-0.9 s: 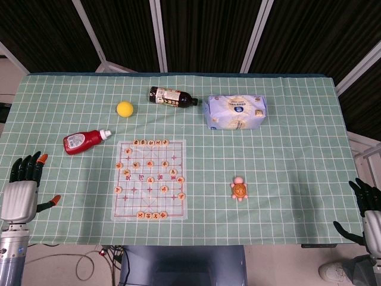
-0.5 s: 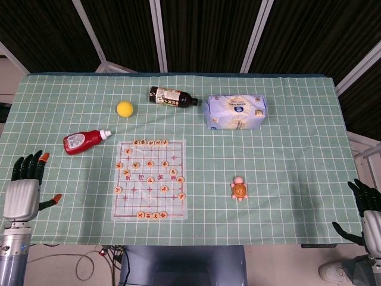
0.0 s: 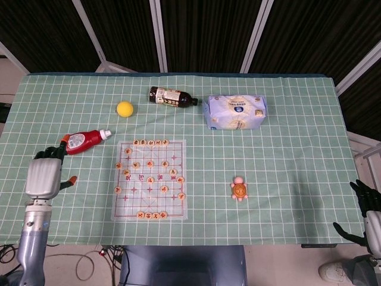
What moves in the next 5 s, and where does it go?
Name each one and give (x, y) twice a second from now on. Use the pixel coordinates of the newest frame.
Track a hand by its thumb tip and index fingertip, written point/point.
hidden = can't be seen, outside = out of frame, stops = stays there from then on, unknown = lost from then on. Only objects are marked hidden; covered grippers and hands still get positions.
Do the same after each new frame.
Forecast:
round wooden Chinese chess piece: (128, 151) (128, 151) (128, 151) (128, 151) (128, 151) hidden (128, 151) (131, 155) (128, 167) (123, 172) (125, 171)
left robot hand: (76, 177)/(67, 135) (110, 157)/(110, 140) (121, 156)/(120, 141) (128, 155)/(127, 143) (129, 155)/(129, 145) (130, 155)/(131, 147) (130, 153)/(131, 147) (133, 158)/(133, 151) (129, 170)/(130, 163) (124, 175)/(125, 168) (127, 174)/(128, 168)

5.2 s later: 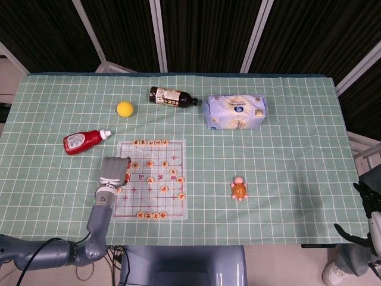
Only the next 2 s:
left robot hand: (127, 174)/(129, 167) (128, 175)/(129, 168) (129, 176)/(130, 161) (116, 178)/(117, 149) (97, 184)/(96, 143)

